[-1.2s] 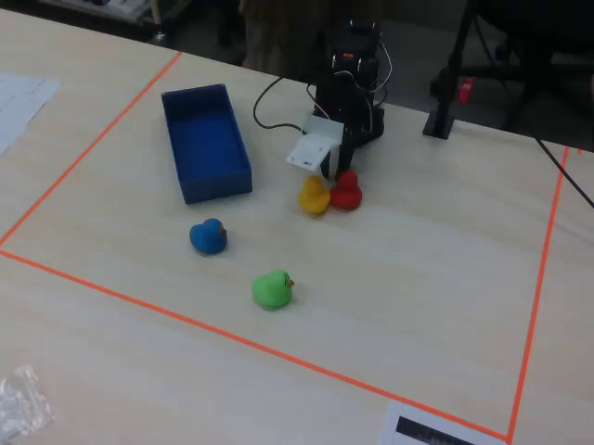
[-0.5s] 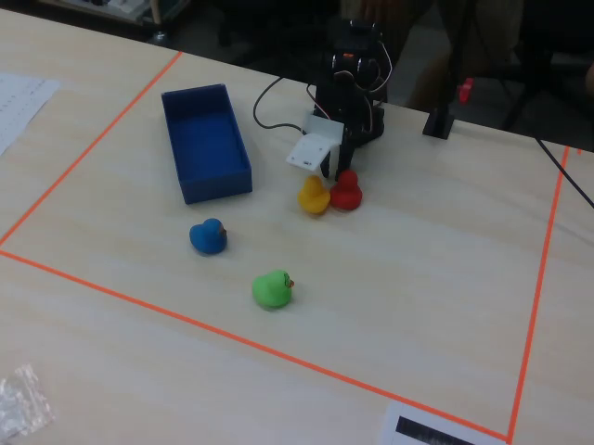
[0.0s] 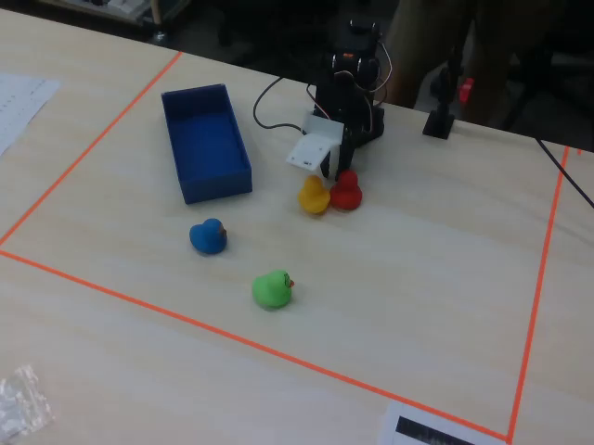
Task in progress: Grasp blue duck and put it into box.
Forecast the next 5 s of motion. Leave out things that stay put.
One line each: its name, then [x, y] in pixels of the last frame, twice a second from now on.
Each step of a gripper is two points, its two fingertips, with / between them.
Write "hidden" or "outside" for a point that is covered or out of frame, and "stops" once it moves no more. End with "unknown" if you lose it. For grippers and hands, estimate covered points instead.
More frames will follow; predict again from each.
gripper: [328, 180]/[333, 181] [329, 179]/[331, 180] [324, 145]/[325, 145] [312, 145]/[312, 145] [294, 148]/[294, 148] [244, 140]/[244, 140] [244, 167]/[244, 167] [180, 195]/[180, 195] [131, 149]/[137, 162] [179, 177]/[201, 199] [166, 190]/[184, 214]

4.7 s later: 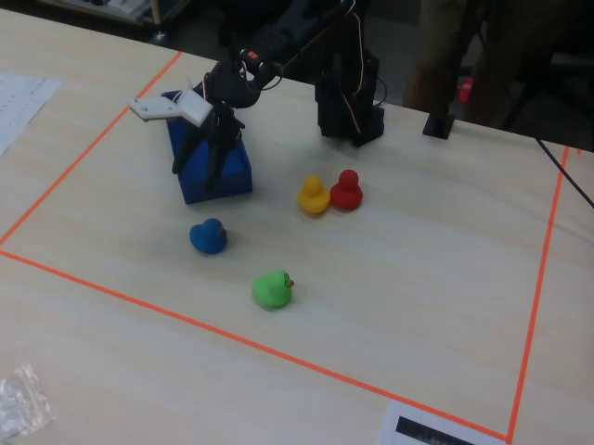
blue rubber duck: [209, 236] [209, 236] [209, 236] [204, 235] [205, 227] [200, 147] [201, 112] [194, 143] [199, 149] stops
gripper: [173, 177]/[194, 199] [169, 198]/[187, 221] [189, 219]/[210, 243] [190, 229]/[205, 247] [197, 225]/[199, 228] [177, 92]/[177, 94] [201, 113]/[201, 116] [186, 106]/[187, 124] [274, 149]/[274, 149] [314, 177]/[314, 177] [315, 153]/[315, 153]

